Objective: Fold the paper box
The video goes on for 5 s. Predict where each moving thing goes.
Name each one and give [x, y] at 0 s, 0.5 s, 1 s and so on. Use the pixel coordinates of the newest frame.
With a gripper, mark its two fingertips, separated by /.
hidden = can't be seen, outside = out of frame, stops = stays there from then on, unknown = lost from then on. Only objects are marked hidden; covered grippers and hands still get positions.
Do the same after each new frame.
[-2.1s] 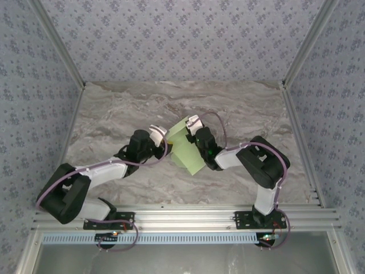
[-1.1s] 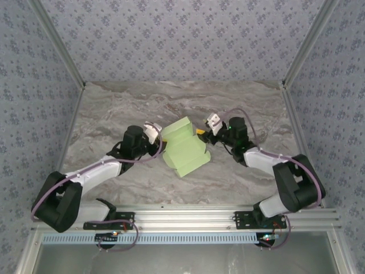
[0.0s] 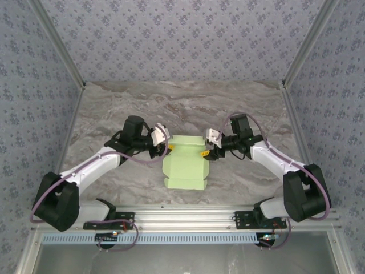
light green paper box: [186, 162] [188, 162] [185, 162] [187, 160] [188, 159] [190, 158] [193, 157] [195, 156] [197, 153] [196, 142] [193, 132]
robot's left gripper: [171, 140]/[174, 147] [172, 141]/[174, 147] [171, 140]/[173, 147] [172, 141]/[174, 147] [174, 141]/[176, 147] [172, 140]/[176, 145] [177, 143]/[181, 149] [178, 143]/[182, 148] [177, 140]/[182, 144] [172, 138]/[177, 140] [172, 132]/[177, 133]
robot's right gripper: [199, 154]/[200, 142] [199, 152]/[200, 144] [200, 154]/[201, 141] [199, 147]/[200, 140] [199, 148]/[202, 138] [208, 128]/[217, 122] [211, 128]/[218, 129] [208, 134]/[212, 136] [209, 134]/[216, 135] [222, 126]/[231, 130] [209, 141]/[215, 147]

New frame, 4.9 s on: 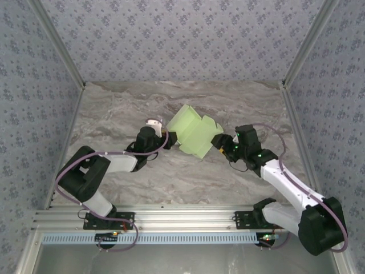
light green paper box: [194, 131] [192, 134] [192, 139] [193, 145] [197, 135] [197, 135] [197, 135] [197, 134] [197, 132] [201, 134] [203, 136]
robot's left gripper: [171, 133]/[176, 133] [169, 133]/[181, 132] [152, 133]/[168, 132] [130, 145]/[147, 140] [144, 138]/[160, 137] [162, 127]/[177, 132] [172, 123]/[184, 131] [177, 120]/[184, 124] [182, 123]/[186, 126] [184, 126]/[188, 128] [184, 138]/[188, 140]
robot's right gripper: [212, 142]/[220, 149] [209, 137]/[210, 138] [214, 126]/[214, 126] [202, 129]/[202, 129] [198, 128]/[199, 120] [223, 117]/[234, 111] [218, 138]/[229, 134] [215, 129]/[220, 126] [211, 129]/[214, 127] [211, 132]/[214, 131] [212, 138]/[217, 137]

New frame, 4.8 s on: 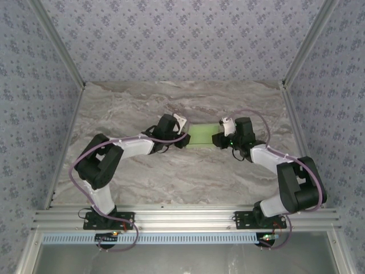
light green paper box: [203, 136] [203, 136] [203, 136] [203, 136] [206, 141] [208, 142] [207, 142] [205, 143] [202, 144] stops
robot's left gripper: [185, 136]/[189, 137] [182, 139]/[188, 141] [170, 124]/[183, 127] [175, 118]/[187, 118] [175, 138]/[187, 141] [170, 135]/[182, 138] [182, 136]/[192, 137] [181, 135]/[192, 138] [174, 137]/[186, 139] [176, 143]/[188, 144] [176, 142]/[187, 144]
robot's right gripper: [212, 137]/[215, 136] [216, 141]/[223, 139] [239, 127]/[250, 132] [224, 111]/[232, 118] [217, 133]/[225, 135] [222, 135]/[232, 136] [225, 136]/[232, 137] [222, 138]/[229, 138] [216, 139]/[223, 139] stops

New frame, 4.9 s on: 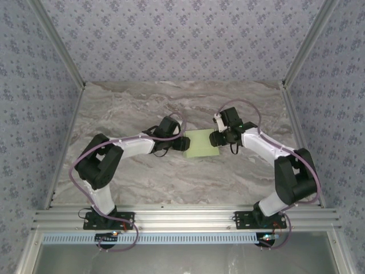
light green paper box: [202, 143] [201, 143] [199, 143] [198, 143] [194, 142] [191, 141] [190, 141] [189, 140] [193, 138] [196, 144] [196, 145]
robot's left gripper: [176, 142]/[187, 144] [175, 144]/[184, 144] [176, 144]/[184, 144] [178, 144]/[183, 144] [177, 143]/[181, 142] [174, 142]/[177, 141] [172, 142]/[175, 141] [171, 142]/[175, 141] [162, 134]/[170, 134] [173, 148]/[179, 165] [183, 149]/[186, 165]
robot's right gripper: [213, 140]/[223, 137] [216, 140]/[225, 141] [212, 139]/[221, 146] [208, 138]/[214, 146] [205, 138]/[210, 144] [202, 138]/[207, 145] [203, 138]/[211, 146] [196, 140]/[202, 147] [199, 139]/[203, 144] [203, 142]/[207, 149] [202, 145]/[206, 152]

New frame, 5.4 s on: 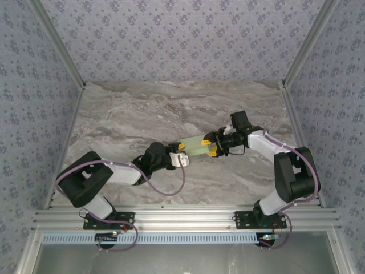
light green paper box: [196, 146] [190, 146] [186, 147] [186, 156] [186, 155] [185, 155] [185, 155] stops
robot's left gripper: [184, 147]/[186, 157] [180, 146]/[182, 155] [174, 148]/[176, 157] [175, 153]/[177, 162] [177, 152]/[179, 161] [176, 152]/[179, 161] [177, 151]/[180, 160] [178, 151]/[181, 160] [179, 152]/[181, 161] [180, 150]/[182, 161] [176, 137]/[181, 157]
robot's right gripper: [201, 144]/[205, 151] [202, 141]/[208, 152] [206, 134]/[217, 140] [206, 138]/[214, 139] [201, 144]/[205, 143] [199, 145]/[202, 144] [199, 146]/[201, 146] [201, 148]/[202, 148] [203, 141]/[212, 144] [210, 138]/[222, 152] [208, 135]/[224, 144]

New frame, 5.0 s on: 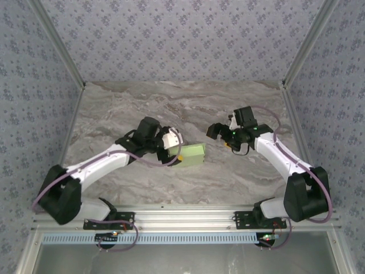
light green paper box: [188, 155] [186, 156] [186, 156] [186, 156] [186, 156] [188, 156] [190, 156] [193, 156] [195, 156] stops
robot's left gripper: [176, 137]/[182, 157] [134, 135]/[155, 138] [128, 155]/[146, 148] [136, 163]/[153, 156] [147, 160]/[163, 154] [153, 160]/[168, 154] [155, 158]/[170, 152] [161, 159]/[175, 152] [162, 160]/[175, 154] [164, 161]/[177, 154] [165, 160]/[179, 154]
robot's right gripper: [208, 135]/[224, 144] [194, 151]/[204, 133] [190, 156]/[187, 134] [190, 161]/[188, 146] [191, 160]/[189, 147] [191, 161]/[188, 148] [190, 162]/[188, 147] [189, 160]/[187, 150] [188, 160]/[187, 152] stops

